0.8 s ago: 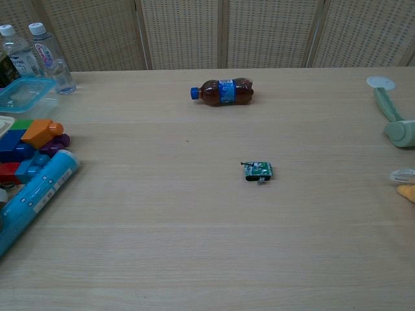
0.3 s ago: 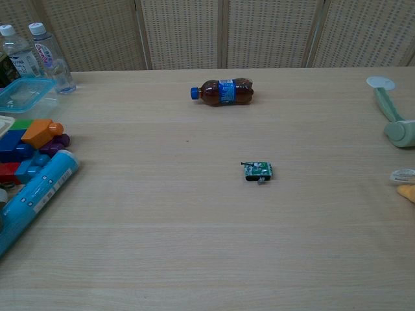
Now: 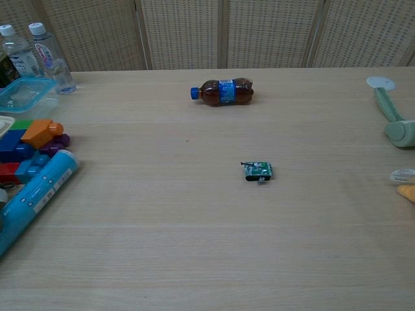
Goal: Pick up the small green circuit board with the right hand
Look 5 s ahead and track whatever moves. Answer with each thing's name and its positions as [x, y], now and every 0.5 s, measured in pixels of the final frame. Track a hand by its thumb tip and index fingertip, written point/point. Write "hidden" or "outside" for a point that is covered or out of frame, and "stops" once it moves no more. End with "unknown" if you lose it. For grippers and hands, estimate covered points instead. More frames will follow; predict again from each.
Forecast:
small green circuit board: [258, 172] [258, 172] [258, 172] [258, 172] [258, 172] [258, 172] [258, 172] [259, 172] [259, 171] [261, 161] [271, 114]
right robot hand: outside [364, 118]/[344, 87] [333, 145]/[309, 114] [304, 162]/[278, 130] [288, 174]/[263, 142] [276, 186]/[252, 154] [268, 187]/[246, 158] [263, 184]/[249, 163] [262, 181]/[251, 164] [264, 172]/[253, 154] [273, 126]/[263, 107]

